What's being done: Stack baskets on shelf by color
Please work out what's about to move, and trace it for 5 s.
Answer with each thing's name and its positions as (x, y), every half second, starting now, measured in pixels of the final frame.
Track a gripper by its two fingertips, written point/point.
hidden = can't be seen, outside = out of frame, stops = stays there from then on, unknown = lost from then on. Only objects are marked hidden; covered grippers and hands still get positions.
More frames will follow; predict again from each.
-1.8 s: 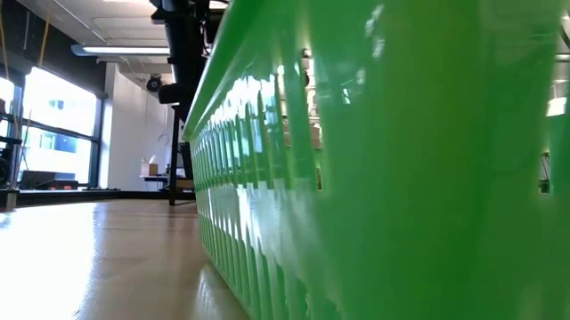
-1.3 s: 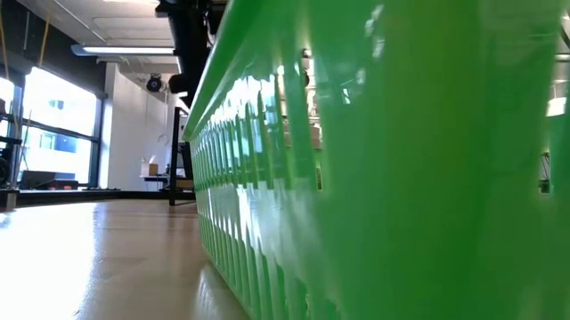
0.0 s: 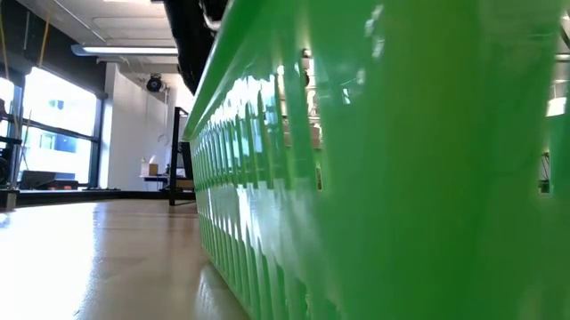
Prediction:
robot's left gripper: (210, 112)/(211, 111) (191, 51)/(188, 41) (151, 15)/outside outside outside (175, 32)/(173, 19) (193, 54)/(196, 45) (196, 60)/(200, 53) stops
robot's right gripper: (331, 9)/(336, 14) (347, 4)/(352, 13) (400, 30)/(405, 39) (456, 78)/(458, 80) (473, 113)/(476, 114) (454, 142)/(458, 141) (450, 165)/(454, 164) (457, 181)/(462, 178) (458, 196)/(464, 192) (457, 181)/(457, 181) (441, 119)/(441, 119)

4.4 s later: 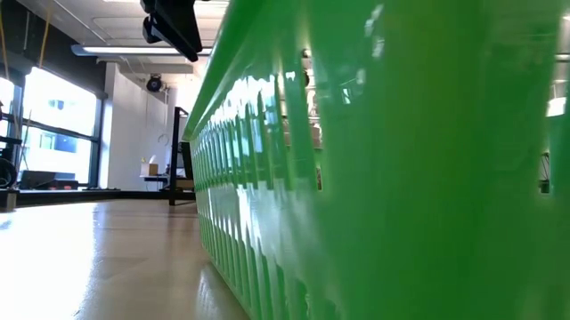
robot's left gripper: (197, 61)/(200, 54) (197, 61)/(200, 54) (197, 61)/(200, 54) (197, 61)/(200, 54) (196, 61)/(200, 54) (196, 61)/(200, 54) (196, 61)/(200, 54) (196, 61)/(200, 54) (195, 60)/(199, 52) (171, 33)/(172, 18) outside
robot's right gripper: (460, 190)/(460, 189) (445, 135)/(445, 135) (410, 62)/(410, 62) (367, 53)/(367, 53) (360, 104)/(360, 104) (361, 131)/(361, 131) (362, 139)/(362, 139) (361, 139)/(360, 137) (357, 137)/(357, 136) (357, 117)/(359, 118) (352, 97)/(355, 100)

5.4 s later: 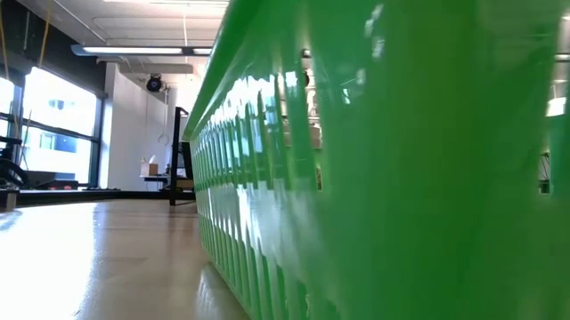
white plastic basket: hidden hidden hidden hidden (14, 165) (71, 101) (163, 60) (223, 55) hidden hidden hidden
robot's left gripper: outside outside outside outside outside (25, 19)/(25, 18) (211, 29)/(211, 29) (250, 38)/(250, 38) (266, 29)/(266, 29) (269, 28)/(269, 28) (277, 65)/(277, 65)
robot's right gripper: (355, 88)/(358, 91) (359, 79)/(362, 83) (363, 78)/(366, 82) (364, 79)/(367, 83) (369, 82)/(372, 85) (373, 82)/(376, 84) (375, 59)/(379, 62) stops

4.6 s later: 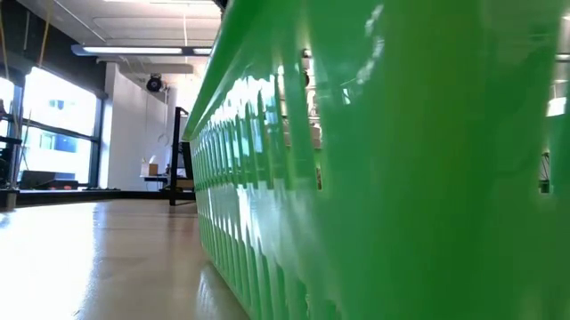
robot's left gripper: (269, 36)/(269, 36) (278, 74)/(278, 74) (279, 101)/(279, 101) (276, 103)/(276, 103) (276, 103)/(276, 103) (275, 103)/(276, 103) (278, 101)/(279, 101) (277, 99)/(279, 101) (280, 99)/(280, 100) (279, 99)/(279, 99) (277, 84)/(277, 84)
robot's right gripper: (374, 63)/(379, 66) (374, 63)/(379, 66) (379, 75)/(384, 78) stops

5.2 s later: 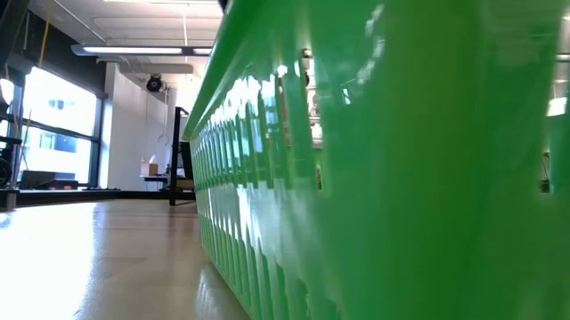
robot's left gripper: (274, 85)/(274, 85) (276, 95)/(276, 95) (275, 95)/(275, 95) (275, 95)/(275, 96) (279, 83)/(280, 84) (269, 55)/(271, 56) (218, 63)/(220, 63) (207, 49)/(209, 48) (200, 64)/(203, 63) (207, 64)/(209, 63) (209, 63)/(211, 61)
robot's right gripper: (381, 78)/(386, 81) (381, 78)/(387, 81) (381, 78)/(387, 81) (381, 78)/(387, 81) (382, 78)/(387, 81) (357, 66)/(363, 70) (315, 23)/(318, 29) (307, 31)/(311, 36) (301, 68)/(307, 72) (292, 95)/(302, 101) (299, 120)/(310, 123)

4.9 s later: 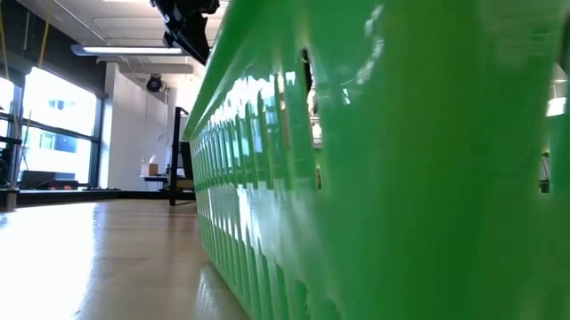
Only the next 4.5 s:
green slotted plastic basket: (392, 156) (392, 156) (392, 156) (392, 156) (392, 156) (392, 156) (392, 156) (392, 156) (369, 119) (346, 82)
robot's left gripper: (208, 64)/(210, 62) (211, 62)/(213, 61) (211, 62)/(213, 61) (200, 66)/(201, 64) (197, 62)/(198, 60) (193, 58)/(193, 55) (182, 55)/(182, 50) stops
robot's right gripper: (299, 114)/(309, 118) (308, 126)/(312, 127) (316, 117)/(317, 117) (318, 88)/(318, 88) (349, 9)/(349, 9) outside outside outside/(532, 25) outside (442, 78)/(441, 78)

